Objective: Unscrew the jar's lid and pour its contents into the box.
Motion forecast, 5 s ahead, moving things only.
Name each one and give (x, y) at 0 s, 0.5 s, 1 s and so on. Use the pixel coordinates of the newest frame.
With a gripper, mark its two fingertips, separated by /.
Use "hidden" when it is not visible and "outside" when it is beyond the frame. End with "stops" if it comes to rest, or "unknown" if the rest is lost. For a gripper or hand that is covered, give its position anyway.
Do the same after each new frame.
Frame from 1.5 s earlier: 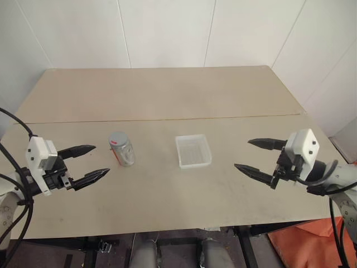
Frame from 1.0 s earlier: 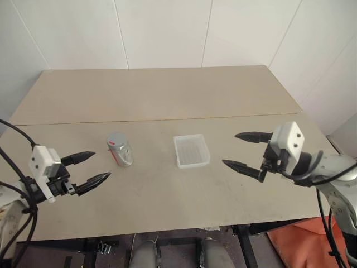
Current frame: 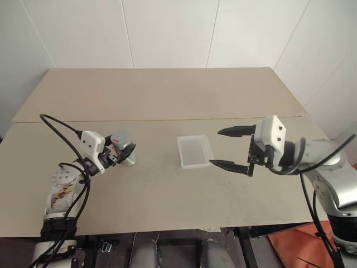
silver jar with red label: (124, 150) (140, 142) (155, 134) (162, 136) (163, 138) (164, 145) (164, 147) (164, 141) (164, 137) (153, 138) (158, 139)
grey lid with red mark: (120, 138) (136, 128) (152, 118) (160, 120) (161, 123) (162, 129) (162, 131) (162, 126) (162, 122) (151, 122) (156, 124)
left gripper: (119, 135)/(136, 145) (140, 128)/(151, 139) (161, 121)/(167, 134) (168, 123)/(174, 138) (169, 125)/(174, 141) (172, 133)/(175, 150) (173, 136)/(176, 154) (171, 130)/(175, 146) (170, 125)/(174, 141) (160, 125)/(165, 140) (165, 126)/(170, 141)
right gripper: (217, 133)/(209, 161) (191, 121)/(182, 149) (166, 108)/(156, 137) (161, 107)/(151, 133) (156, 108)/(146, 134) (150, 119)/(154, 144) (142, 124)/(153, 153) (147, 111)/(146, 138) (152, 103)/(141, 126) (181, 99)/(167, 120) (182, 100)/(169, 123)

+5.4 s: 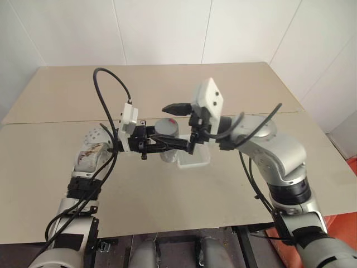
silver jar with red label: (168, 142) (164, 141) (159, 138) (160, 139) (161, 140) (163, 135) (169, 123) (176, 111) (200, 108) (191, 96) (150, 110)
grey lid with red mark: (167, 127) (163, 125) (157, 122) (158, 123) (159, 125) (172, 129) (205, 143) (238, 157) (240, 157) hidden (240, 157)
left gripper: (175, 131)/(179, 145) (170, 128)/(175, 143) (166, 126)/(171, 140) (167, 127)/(172, 142) (168, 128)/(172, 143) (169, 125)/(175, 135) (175, 119)/(181, 118) (180, 113)/(187, 101) (207, 111)/(215, 113) (198, 102)/(205, 99) (153, 114)/(154, 99)
right gripper: (162, 110)/(150, 136) (163, 107)/(150, 131) (175, 108)/(162, 132) (167, 111)/(157, 133) (160, 115)/(152, 135) (170, 118)/(161, 134) (205, 124)/(192, 139) (239, 131)/(223, 144) (221, 130)/(208, 148) (221, 132)/(209, 152) (228, 136)/(216, 155)

